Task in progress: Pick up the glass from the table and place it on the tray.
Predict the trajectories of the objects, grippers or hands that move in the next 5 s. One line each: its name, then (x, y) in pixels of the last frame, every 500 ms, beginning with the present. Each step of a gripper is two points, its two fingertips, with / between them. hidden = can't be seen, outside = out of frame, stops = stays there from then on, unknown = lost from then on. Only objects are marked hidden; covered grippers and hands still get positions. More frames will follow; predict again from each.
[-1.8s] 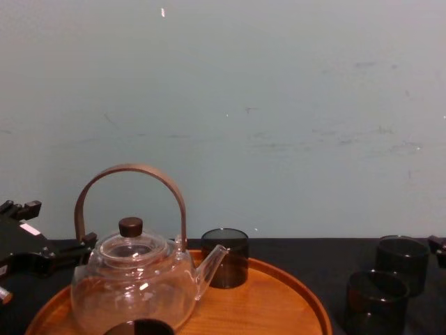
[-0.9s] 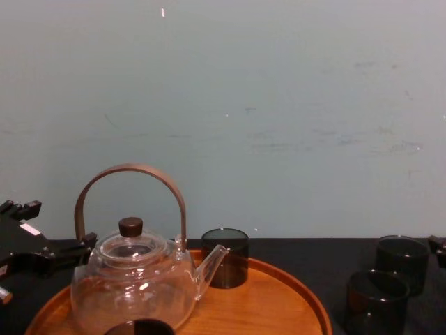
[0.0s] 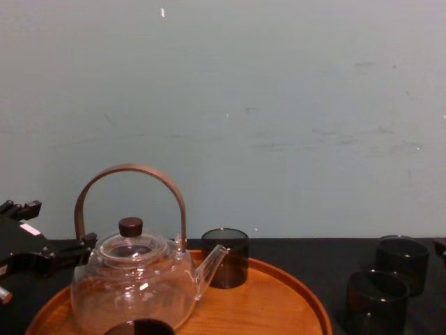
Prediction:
right gripper: (437, 246)/(445, 225) (435, 279)/(445, 253) (413, 303)/(445, 273) (391, 310)/(440, 279) (385, 318)/(431, 291) (372, 319)/(417, 293) (360, 315)/(405, 287) (350, 312)/(394, 282) stops

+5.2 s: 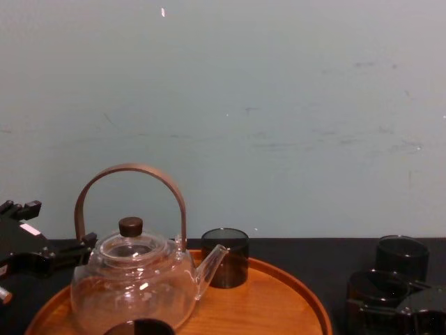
dark tinted glass: (377, 305) (377, 305) (377, 305) (376, 305) (374, 297) (371, 280) (363, 265) (345, 259) (317, 266) (287, 277) (260, 294)
right gripper: (349, 309)/(390, 282) (349, 309)/(390, 282) (349, 309)/(390, 282) (349, 309)/(389, 282) (348, 301)/(386, 276) (346, 281)/(383, 259) (337, 263)/(374, 243) (318, 258)/(356, 238) (290, 267)/(328, 244) (259, 282)/(298, 254) (232, 300)/(272, 270)

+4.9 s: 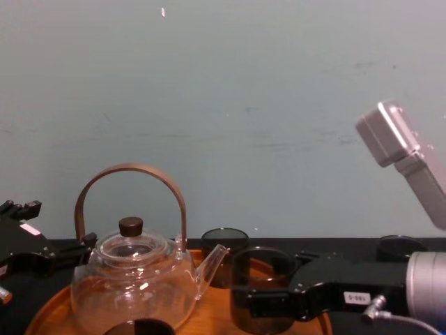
dark tinted glass: (263, 290) (247, 306) (232, 323) (220, 334) (216, 334) (218, 334) stops
right gripper: (234, 297)/(275, 266) (223, 311)/(260, 285) (213, 326)/(245, 305) (202, 334)/(232, 319) (197, 334)/(228, 323) (200, 334)/(231, 331) (208, 334)/(240, 327) (224, 331)/(257, 319) (272, 311)/(308, 294) (319, 291)/(358, 269) (360, 263)/(401, 244)

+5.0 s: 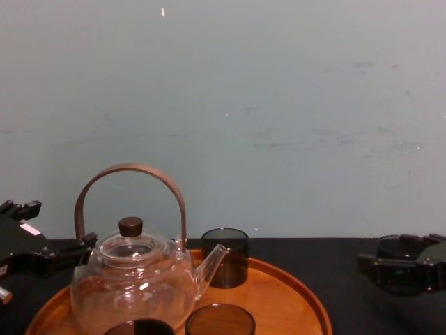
right gripper: (360, 263)/(401, 244) (369, 275)/(412, 255) (408, 283)/(445, 262) (432, 253)/(445, 237) (426, 248)/(445, 234) (413, 253)/(443, 241) (399, 259)/(440, 248) (394, 256)/(432, 246) (388, 254)/(425, 244) (385, 254)/(420, 245) (380, 256)/(415, 246)

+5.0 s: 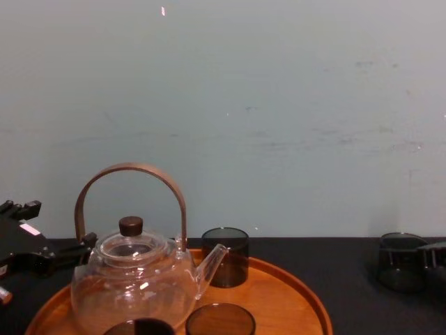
dark tinted glass: (403, 262) (403, 262) (394, 256) (379, 246) (364, 235) (326, 243) (305, 254) (289, 266) (282, 279) (277, 286) (277, 288)
right gripper: (380, 256)/(415, 246) (381, 256)/(414, 247) (374, 250)/(407, 240) (360, 239)/(395, 229) (346, 229)/(383, 218) (309, 239)/(344, 224) (288, 251)/(323, 235) (272, 262)/(306, 246) (264, 276)/(296, 259) (258, 283)/(291, 266) (260, 285)/(297, 266)

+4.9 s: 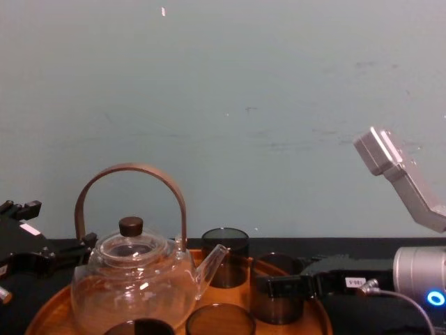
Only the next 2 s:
right gripper: (258, 285)/(295, 265) (268, 288)/(305, 271) (317, 267)/(354, 250) (370, 225)/(411, 214) (385, 208)/(428, 200)

